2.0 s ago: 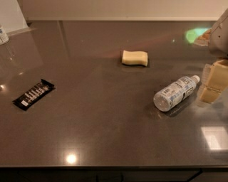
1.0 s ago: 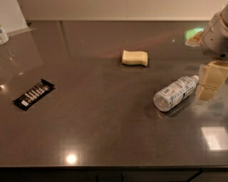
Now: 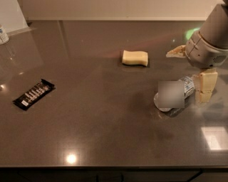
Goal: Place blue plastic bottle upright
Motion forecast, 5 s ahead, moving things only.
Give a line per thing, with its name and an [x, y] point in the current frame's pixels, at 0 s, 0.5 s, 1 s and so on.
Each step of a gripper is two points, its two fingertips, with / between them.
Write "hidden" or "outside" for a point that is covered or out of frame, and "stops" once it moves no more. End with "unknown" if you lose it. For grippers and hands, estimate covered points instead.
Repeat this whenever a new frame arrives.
clear plastic bottle with blue label: [176, 93] [176, 93] [176, 93] [176, 93] [176, 93] [172, 89] [171, 83] [167, 71] [164, 65] [156, 62] [154, 59]
robot gripper with beige fingers: [166, 55]/[202, 105] [165, 59]/[204, 103] [165, 64]/[203, 103] [165, 69]/[201, 103] [165, 74]/[198, 103] [169, 79]/[185, 96] [168, 73]/[184, 90] [162, 60]/[181, 76] [156, 52]/[177, 68] [149, 50]/[170, 64] [146, 47]/[167, 61]

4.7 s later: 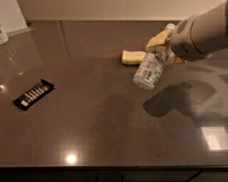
clear plastic bottle with blue label: [154, 61] [154, 57] [155, 53] [156, 54] [156, 55] [157, 56] [157, 59] [156, 61] [156, 63] [157, 64] [157, 66]
robot gripper with beige fingers: [146, 49]/[167, 63] [146, 46]/[167, 59] [146, 43]/[166, 55] [146, 45]/[163, 53] [146, 47]/[161, 51] [146, 50]/[159, 50] [146, 57]/[159, 52] [146, 63]/[159, 55] [146, 66]/[160, 57] [147, 67]/[160, 58] [147, 68]/[161, 59]

